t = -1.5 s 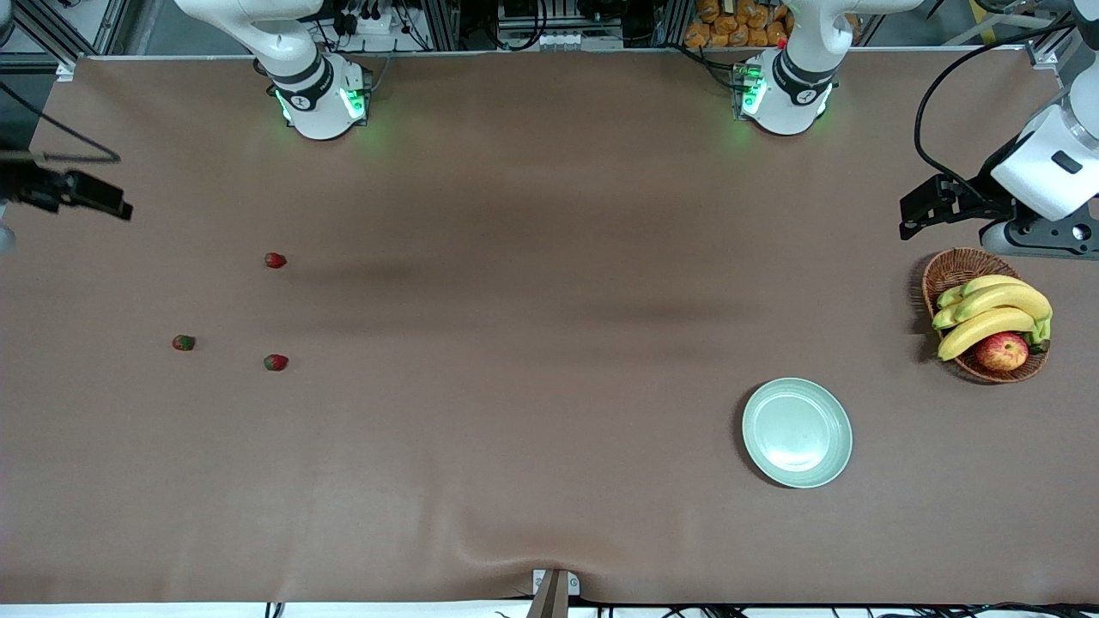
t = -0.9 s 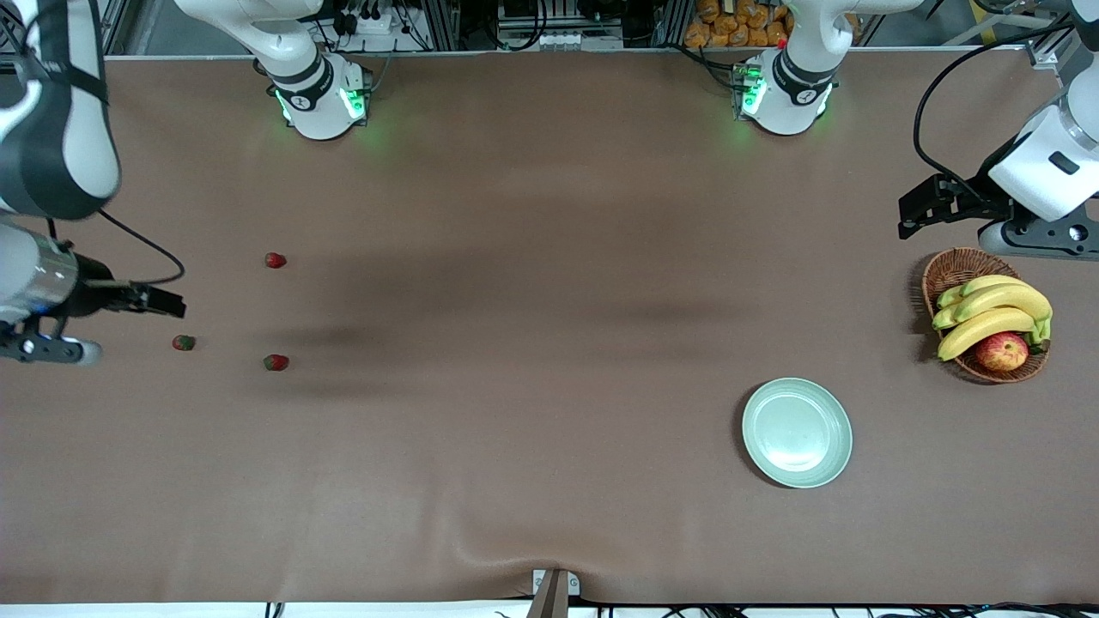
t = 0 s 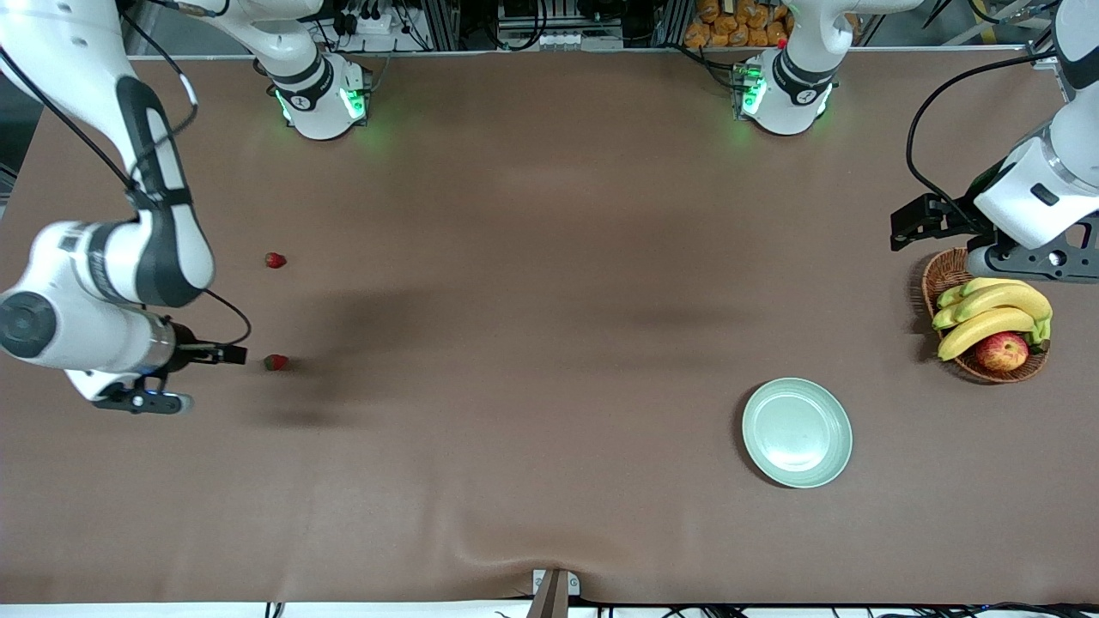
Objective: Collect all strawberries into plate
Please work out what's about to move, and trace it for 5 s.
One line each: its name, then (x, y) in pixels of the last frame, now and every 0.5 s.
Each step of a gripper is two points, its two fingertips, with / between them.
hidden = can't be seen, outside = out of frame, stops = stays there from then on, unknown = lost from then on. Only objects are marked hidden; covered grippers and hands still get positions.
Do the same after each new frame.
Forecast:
robot's left gripper: (894, 246)/(965, 250) (883, 247)/(953, 251) (876, 250)/(945, 254) (871, 252)/(939, 256) (872, 253)/(940, 256) (872, 253)/(940, 256) (867, 254)/(935, 258) (866, 254)/(934, 258) (835, 267)/(901, 270) (725, 311)/(782, 311) (659, 326)/(711, 326)
robot's right gripper: (192, 354)/(242, 358) (228, 357)/(274, 361) (243, 362)/(286, 367) (250, 361)/(290, 365) (264, 360)/(283, 362) (274, 379)/(290, 380) (363, 384)/(379, 384) (480, 327)/(496, 326) (509, 306)/(525, 304) (507, 303)/(530, 300) (469, 334)/(514, 331)

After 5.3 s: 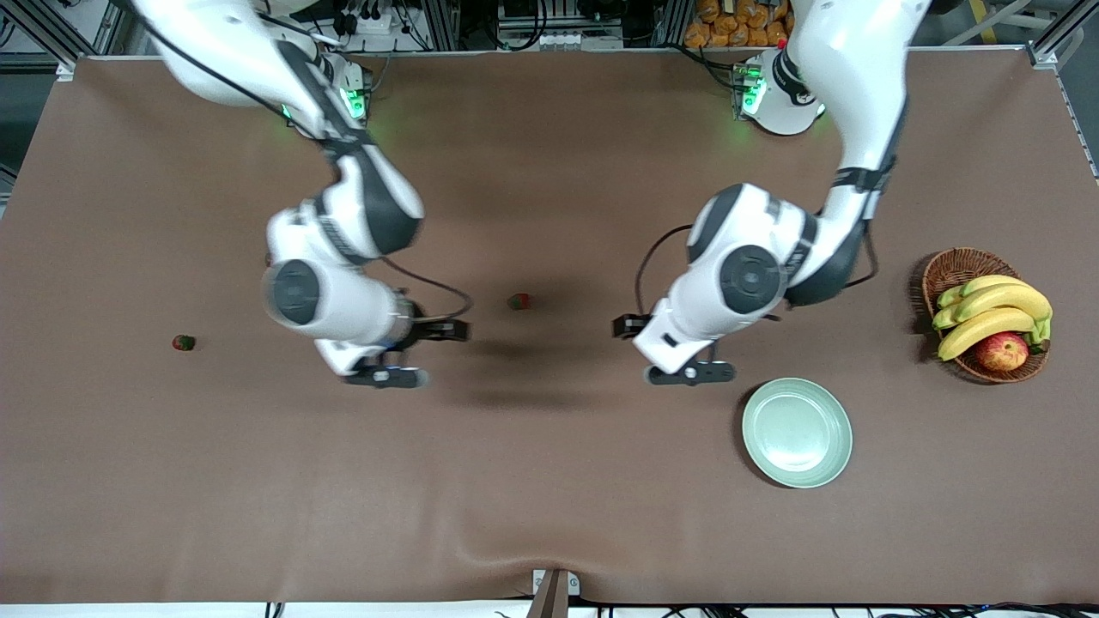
robot's left gripper: (620, 335)/(670, 333) (517, 328)/(565, 327) (488, 315)/(532, 318) (490, 315)/(534, 317) (491, 312)/(535, 313) (492, 307)/(535, 307) (503, 303)/(535, 302) (511, 304)/(526, 302) (593, 374)/(609, 365) (803, 421)/(812, 406) (827, 421)/(836, 408)
robot's right gripper: (408, 334)/(455, 336) (248, 334)/(300, 341) (164, 346)/(214, 348) (140, 364)/(186, 358) (149, 359)/(192, 352) (154, 352)/(196, 345) (161, 348)/(199, 341) (176, 346)/(194, 341) (166, 370)/(183, 365) (253, 405)/(270, 398) (394, 381)/(409, 373)

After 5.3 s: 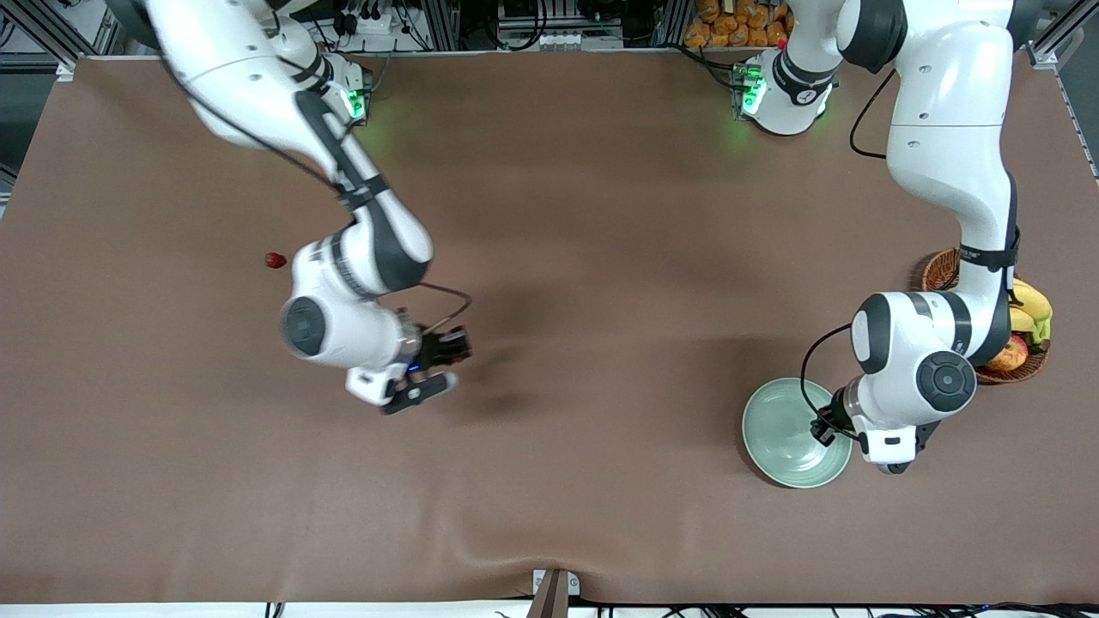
robot's left gripper: (816, 426)/(825, 413) (802, 440)/(831, 407) (714, 426)/(751, 397) (631, 398)/(668, 369) (544, 374)/(584, 354) (504, 351)/(548, 343) (492, 331)/(535, 329) (492, 330)/(535, 330) (512, 332)/(525, 332) (518, 340)/(530, 338) (682, 431)/(692, 421)
robot's right gripper: (452, 360)/(467, 352) (505, 332)/(520, 326) (503, 332)/(523, 323) (442, 357)/(483, 344) (300, 357)/(341, 353) (232, 323)/(275, 322) (238, 287)/(279, 287) (240, 273)/(280, 274) (247, 261)/(286, 262) stops

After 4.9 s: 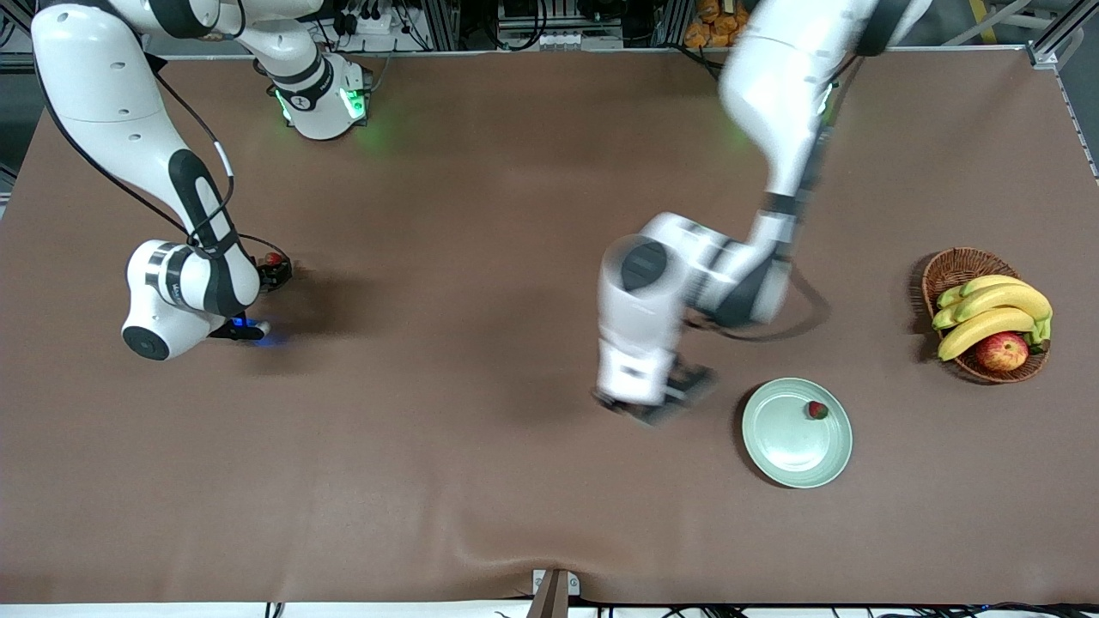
red strawberry: (275, 259) (275, 259) (275, 259) (266, 297) hidden hidden hidden hidden (517, 323) (517, 323) hidden
robot's left gripper: (625, 408)/(637, 400) (780, 437)/(787, 425) (800, 425)/(806, 413) (807, 442)/(821, 414) (842, 461)/(865, 417) (845, 458)/(868, 414) (794, 451)/(822, 410) (681, 415)/(719, 384) (607, 382)/(646, 355) (537, 350)/(567, 318) (514, 336)/(530, 298)
robot's right gripper: (254, 260)/(287, 261) (260, 258)/(284, 259) (266, 258)/(280, 258) (254, 296)/(269, 296) (333, 325)/(349, 322) (419, 328)/(434, 325) (480, 324)/(494, 322) (508, 318)/(523, 316) (468, 344)/(507, 342) (264, 343)/(309, 343) (54, 325)/(117, 325)

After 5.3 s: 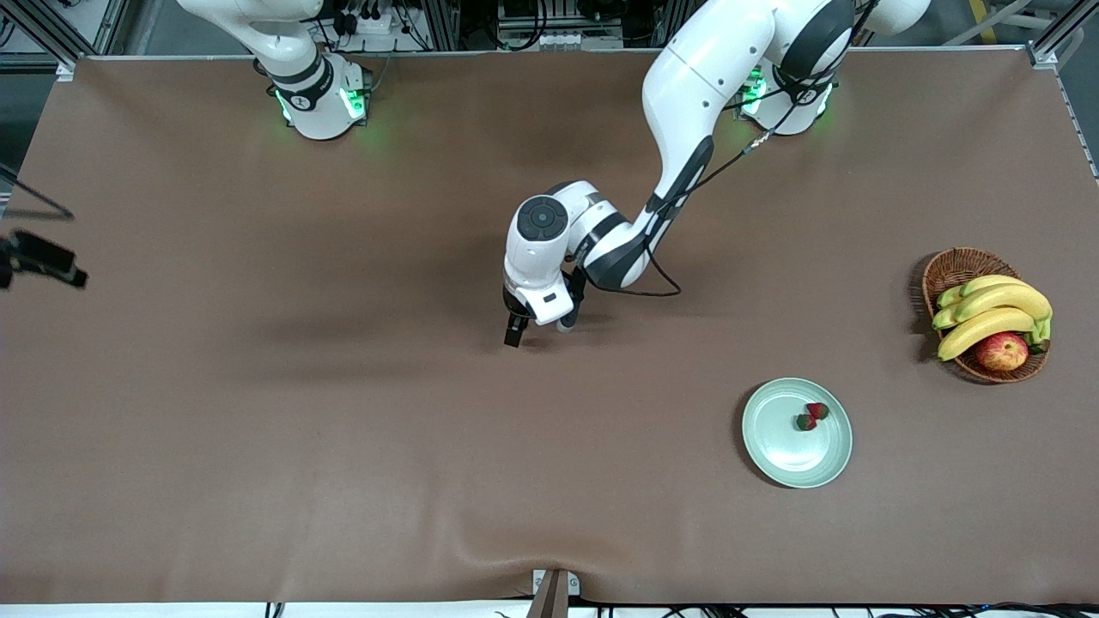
robot's left gripper: (512, 340)/(523, 301) (512, 346)/(520, 307) (512, 346)/(519, 312) (517, 346)/(519, 332) (663, 416)/(663, 399) (786, 430)/(785, 413) (783, 438)/(784, 404) (848, 428)/(866, 377) (898, 345)/(940, 302) (889, 262)/(952, 246) (900, 218)/(971, 223)
robot's right gripper: (11, 278)/(81, 278) (4, 211)/(73, 210) (41, 193)/(107, 193) (44, 208)/(109, 210) (38, 208)/(106, 211) (36, 215)/(105, 217) (37, 215)/(105, 217) (39, 213)/(107, 215) (44, 214)/(111, 215) (49, 215)/(116, 215) (53, 215)/(120, 215)

